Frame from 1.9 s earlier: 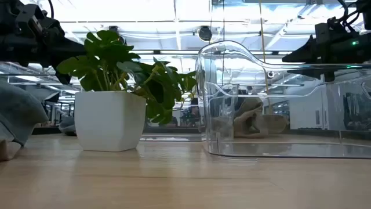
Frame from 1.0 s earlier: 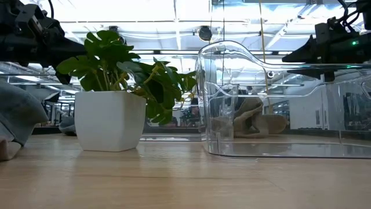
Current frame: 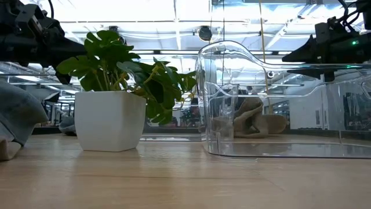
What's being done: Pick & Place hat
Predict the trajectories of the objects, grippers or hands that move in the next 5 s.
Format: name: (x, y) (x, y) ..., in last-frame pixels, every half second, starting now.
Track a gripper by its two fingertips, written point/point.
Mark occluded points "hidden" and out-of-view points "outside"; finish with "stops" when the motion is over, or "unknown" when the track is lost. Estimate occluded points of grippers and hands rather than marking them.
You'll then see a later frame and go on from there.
robot's right gripper: (276, 55)/(281, 64) (276, 55)/(281, 64) (276, 51)/(281, 65) (272, 22)/(278, 39) outside outside outside outside outside outside outside

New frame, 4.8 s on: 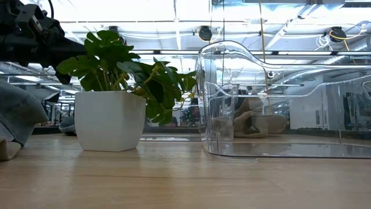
beige baseball cap: (248, 118) (248, 118) (248, 118) (248, 118) (248, 118) (248, 118) (248, 118) (248, 117) (247, 110) (245, 101) (236, 74)
robot's right gripper: outside outside (243, 16)/(240, 11) (248, 30)/(241, 28) (246, 43)/(238, 45) (251, 61)/(240, 64) (257, 83)/(242, 84) (263, 110)/(247, 105) (258, 109)/(254, 107) (252, 99)/(252, 99) (247, 71)/(247, 71)

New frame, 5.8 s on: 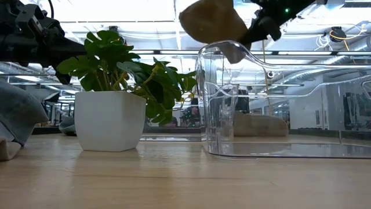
beige baseball cap: (218, 26) (221, 16) (224, 7) (220, 3) (212, 3) (207, 3) hidden hidden hidden hidden hidden
robot's left gripper: (94, 54)/(92, 49) (94, 54)/(92, 49) (94, 54)/(92, 49) (94, 54)/(92, 49) (95, 52)/(93, 46) (94, 49)/(93, 42) (91, 21)/(84, 3) outside outside outside outside
robot's right gripper: (232, 38)/(232, 38) (228, 19)/(228, 19) outside outside outside outside outside outside outside outside outside

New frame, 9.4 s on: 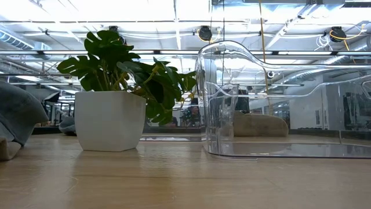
beige baseball cap: hidden hidden hidden (213, 1) (275, 12) (322, 29) (336, 57) (339, 73) (340, 76) stops
robot's right gripper: outside outside outside outside outside outside outside (303, 14)/(303, 15) outside/(307, 14) outside/(308, 13) outside/(303, 9)

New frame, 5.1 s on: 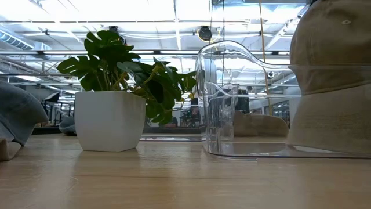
robot's right gripper: outside/(300, 7) outside/(286, 8) (331, 8)/(309, 23) (290, 38)/(279, 41) (266, 54)/(261, 56) (266, 63)/(261, 63) (262, 71)/(257, 72) (271, 93)/(264, 94) (268, 110)/(262, 108) (269, 117)/(263, 113) (272, 120)/(269, 118)

